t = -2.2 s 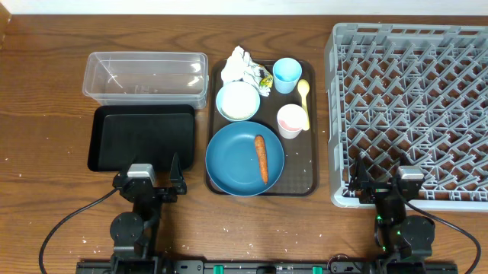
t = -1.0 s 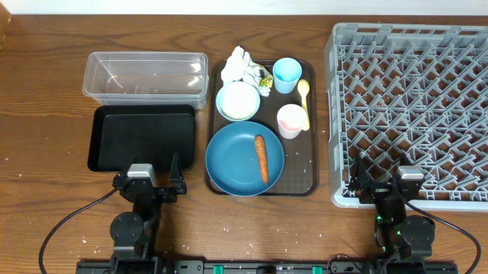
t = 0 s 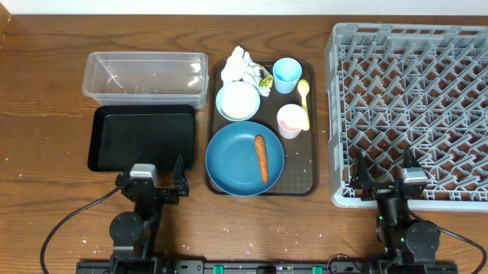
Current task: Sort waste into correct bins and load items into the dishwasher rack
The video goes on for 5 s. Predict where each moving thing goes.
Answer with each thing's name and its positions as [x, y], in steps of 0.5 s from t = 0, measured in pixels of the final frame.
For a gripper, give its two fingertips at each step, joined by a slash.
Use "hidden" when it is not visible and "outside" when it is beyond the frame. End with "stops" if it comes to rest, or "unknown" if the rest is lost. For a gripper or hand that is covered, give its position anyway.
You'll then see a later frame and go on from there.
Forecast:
orange carrot: [262, 158] [262, 158] [262, 158] [262, 158] [262, 158] [262, 158] [260, 158] [253, 157] [219, 144] [169, 131] [156, 139]
robot's left gripper: [139, 155]/[179, 156] [132, 129]/[176, 133] [182, 93]/[222, 103] [225, 120]/[258, 131] [238, 143]/[269, 146] [241, 146]/[264, 147] [247, 144]/[269, 150] [253, 151]/[259, 153] [219, 123]/[226, 124] [142, 130]/[152, 126] [130, 142]/[153, 132]
robot's right gripper: [359, 151]/[402, 148] [354, 149]/[403, 133] [348, 120]/[393, 102] [340, 118]/[380, 104] [342, 118]/[382, 106] [341, 121]/[381, 108] [341, 122]/[381, 110] [341, 122]/[381, 110] [341, 122]/[381, 110] [341, 119]/[381, 109] [342, 115]/[380, 108]

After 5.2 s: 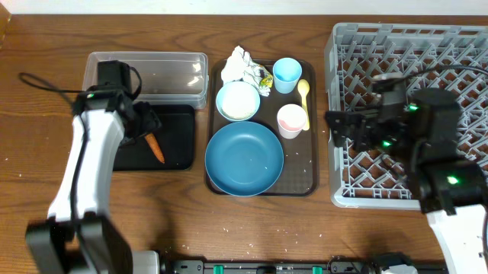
dark blue plate: [244, 158] [244, 158] [244, 158] [241, 160] [264, 137] [372, 66] [459, 29] [461, 43] [466, 45] [466, 53] [453, 61]
robot's left gripper: [122, 138]/[150, 126] [109, 135]/[140, 120] [104, 140]/[136, 125] [103, 140]/[135, 125] [103, 140]/[135, 125] [102, 139]/[135, 124] [102, 138]/[135, 123] [102, 138]/[135, 123] [102, 136]/[135, 121] stops
robot's right gripper: [325, 113]/[363, 108] [277, 142]/[297, 143] [276, 158]/[284, 159] [278, 157]/[278, 157] [286, 133]/[286, 133] [438, 85]/[438, 85] [479, 50]/[479, 50] outside outside outside [472, 52]/[482, 48]

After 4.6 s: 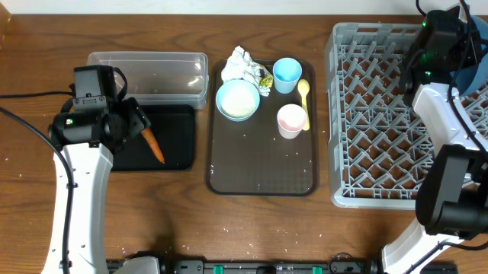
dark blue plate: [466, 55] [450, 62] [439, 73] stops
pink cup: [292, 121] [292, 121] [292, 121] [292, 121] [292, 121] [292, 121] [292, 121] [292, 121] [292, 121] [272, 108] [239, 87]
robot's left gripper: [102, 134]/[134, 118] [101, 133]/[134, 117] [102, 133]/[134, 117] [102, 133]/[134, 118] [122, 127]/[156, 120] [174, 121]/[207, 129] [236, 110]/[264, 124] [259, 111]/[282, 123] [267, 111]/[286, 120] [274, 120]/[279, 122] [223, 89]/[224, 88]
robot's right gripper: outside [454, 58]/[473, 48] [428, 49]/[466, 34] [362, 36]/[408, 18] [296, 70]/[332, 58] [299, 72]/[328, 69] [332, 73]/[365, 74] [332, 79]/[364, 79] [333, 82]/[365, 83] [335, 86]/[367, 87] [315, 81]/[348, 78]

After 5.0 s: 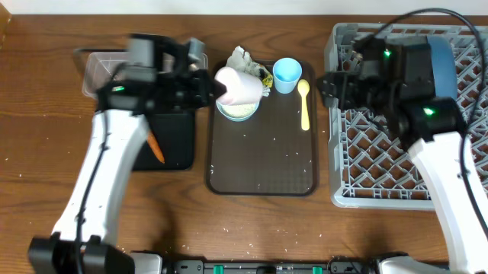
pink cup: [239, 87] [241, 88] [243, 89] [246, 90] [292, 112] [338, 134] [384, 156] [398, 161] [389, 153] [384, 155] [378, 158]
robot's left gripper: [223, 89]/[224, 88] [235, 92]/[235, 92] [234, 92]/[235, 92] [235, 92]/[235, 92] [234, 93]/[236, 92] [231, 92]/[234, 91] [209, 106]/[216, 104] [201, 109]/[209, 106] [201, 109]/[209, 106] [200, 110]/[210, 107] [212, 104]/[224, 104]
robot's right gripper: [315, 81]/[348, 78] [277, 81]/[288, 60] [263, 103]/[265, 77] [243, 106]/[245, 88] [253, 94]/[255, 76] [315, 86]/[326, 85] [377, 164]/[402, 169] [389, 160]/[415, 166] [378, 153]/[403, 158] [365, 149]/[405, 158] [363, 99]/[405, 107]

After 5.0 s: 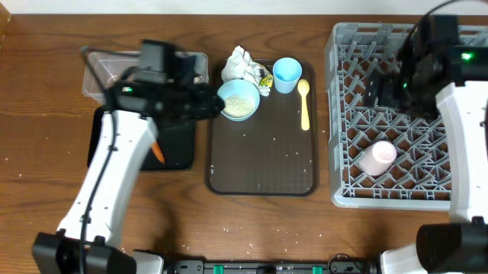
light blue bowl: [238, 100] [238, 100] [238, 100] [238, 100] [238, 100] [230, 120] [180, 113] [171, 116] [162, 120] [160, 123] [162, 126]
white rice: [238, 104] [238, 104] [238, 104] [238, 104] [238, 104] [230, 125] [180, 119] [175, 130] [170, 141] [166, 148] [165, 148]
robot's left gripper: [212, 104]/[224, 104] [243, 95]/[258, 101] [258, 80]/[275, 88] [248, 104]/[262, 109] [254, 107]/[256, 108] [247, 122]/[248, 122] [200, 108]/[201, 108] [179, 112]/[180, 112] [163, 113]/[163, 113] [156, 116]/[155, 115] [156, 117]/[156, 116]
robot's right gripper: [363, 99]/[405, 107] [349, 86]/[391, 91] [344, 87]/[386, 91] [345, 90]/[387, 93] [346, 90]/[389, 93] [347, 90]/[389, 93] [347, 91]/[390, 93] [347, 92]/[389, 94] [347, 94]/[389, 96] stops

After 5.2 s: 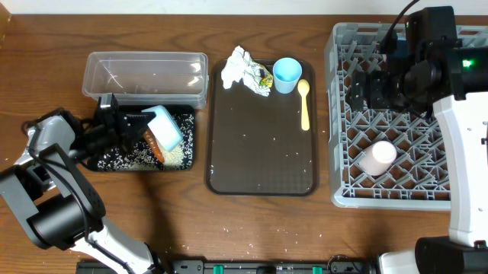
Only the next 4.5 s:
light blue bowl: [163, 128] [165, 125] [201, 139] [236, 149] [249, 152] [248, 153] [241, 155] [231, 160] stops
robot's left gripper: [157, 117]/[156, 117] [158, 114]/[158, 114] [205, 118]/[205, 118] [256, 147]/[257, 148] [259, 153]/[271, 157] [163, 108]/[184, 103] [142, 118]/[163, 110] stops
robot's right gripper: [347, 98]/[390, 99] [347, 98]/[390, 99] [347, 97]/[390, 98] [346, 97]/[389, 98] [343, 94]/[384, 94] [288, 81]/[321, 77] [259, 132]/[272, 130] [266, 138]/[267, 138] [248, 124]/[270, 121] [236, 149]/[249, 145]

